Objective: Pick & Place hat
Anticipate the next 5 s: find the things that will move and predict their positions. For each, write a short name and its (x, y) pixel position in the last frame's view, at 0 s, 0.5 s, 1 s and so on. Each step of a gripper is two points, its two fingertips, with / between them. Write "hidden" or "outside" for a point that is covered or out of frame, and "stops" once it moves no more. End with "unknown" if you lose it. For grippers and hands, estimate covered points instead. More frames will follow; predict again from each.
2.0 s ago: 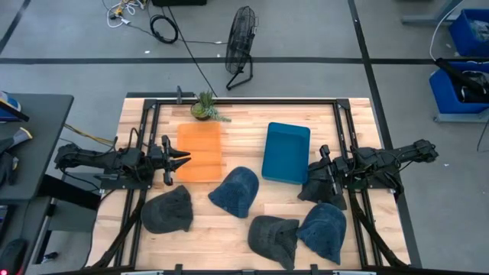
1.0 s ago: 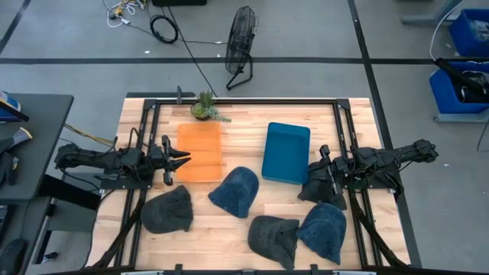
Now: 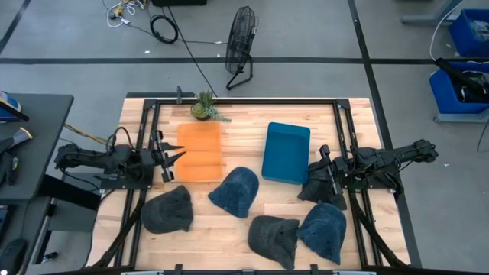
robot's left gripper: (185, 148)/(186, 152) (184, 147)/(185, 151) (183, 144)/(184, 148) (183, 142)/(185, 152) (182, 141)/(184, 150) (179, 134)/(181, 142) (177, 130)/(180, 138) stops
robot's right gripper: (308, 178)/(306, 172) (308, 178)/(306, 172) (309, 177)/(307, 171) (309, 175)/(307, 169) (313, 162)/(312, 156) (315, 170)/(311, 162) (298, 209)/(297, 202) (323, 234)/(326, 228) (326, 230)/(329, 223) (319, 219)/(320, 211) (325, 223)/(326, 215)

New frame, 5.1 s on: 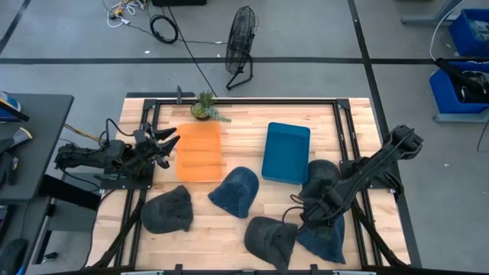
blue corduroy cap: (322, 234) (323, 233) (322, 235) (299, 197) (290, 151) (288, 142) stops
robot's right gripper: (326, 224)/(327, 216) (315, 233)/(315, 225) (315, 230)/(315, 228) (299, 201)/(299, 200) (284, 148)/(284, 148) (282, 137)/(282, 137) (282, 144)/(282, 143) (285, 141)/(282, 137) (278, 143)/(277, 137) (260, 164)/(263, 160) (247, 193)/(250, 189)

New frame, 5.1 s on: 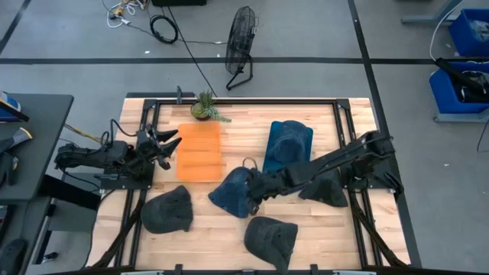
blue corduroy cap: (235, 192) (235, 192) (237, 189) (241, 191) (243, 191) (244, 190) (260, 169) (287, 154) stops
robot's right gripper: (244, 197)/(247, 193) (242, 194)/(245, 189) (242, 194)/(244, 189) (249, 192)/(250, 188) (247, 194)/(248, 183) (251, 189)/(253, 182) (262, 169)/(263, 169) (296, 150)/(296, 150) (293, 155)/(293, 155) (294, 158)/(296, 153) (290, 153)/(294, 143)

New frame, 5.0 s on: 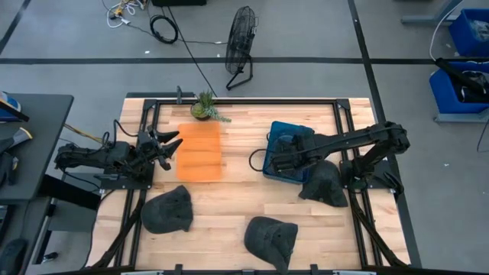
blue corduroy cap: (288, 156) (288, 156) (288, 156) (287, 156) (287, 156) (287, 156) (287, 156) (286, 156) (285, 155) (284, 155) (273, 152)
dark grey cap: (323, 184) (323, 184) (323, 184) (323, 184) (323, 184) (323, 185) (322, 186) (321, 187) (320, 188) (319, 188) (293, 183)
teal plastic tray: (288, 153) (288, 153) (288, 153) (288, 153) (288, 153) (288, 153) (288, 153) (288, 153) (287, 152) (286, 152) (275, 149)
robot's right gripper: (290, 153)/(294, 143) (287, 152)/(292, 143) (286, 152)/(291, 143) (275, 154)/(279, 144) (285, 180)/(287, 170) (317, 188)/(320, 179) (338, 187)/(342, 178) (330, 191)/(334, 183) (332, 190)/(337, 182) (332, 189)/(332, 188) (308, 182)/(309, 182)

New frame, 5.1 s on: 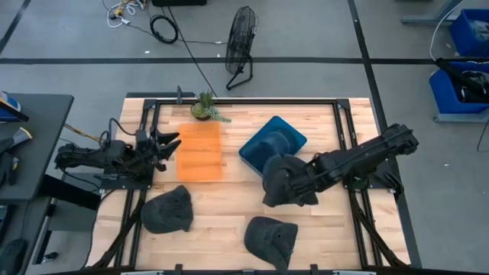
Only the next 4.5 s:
dark grey cap: (287, 182) (236, 142) (222, 123) (222, 121) (222, 125) (222, 128) (221, 130) (220, 133) (219, 137) (211, 142)
robot's left gripper: (179, 134)/(181, 141) (178, 133)/(179, 141) (200, 132)/(204, 141) (210, 130)/(215, 138) (208, 122)/(212, 128) (213, 131)/(215, 135) (217, 126)/(222, 138) (217, 124)/(220, 135) (218, 132)/(219, 133) (214, 137)/(214, 137)
robot's right gripper: (302, 180)/(302, 180) (253, 140)/(253, 140) (237, 124)/(237, 124) (236, 123)/(237, 122) (232, 134)/(232, 133) (235, 131)/(236, 131) (229, 132)/(230, 131) (229, 138)/(229, 137) (229, 137)/(230, 135) (234, 139)/(237, 132)

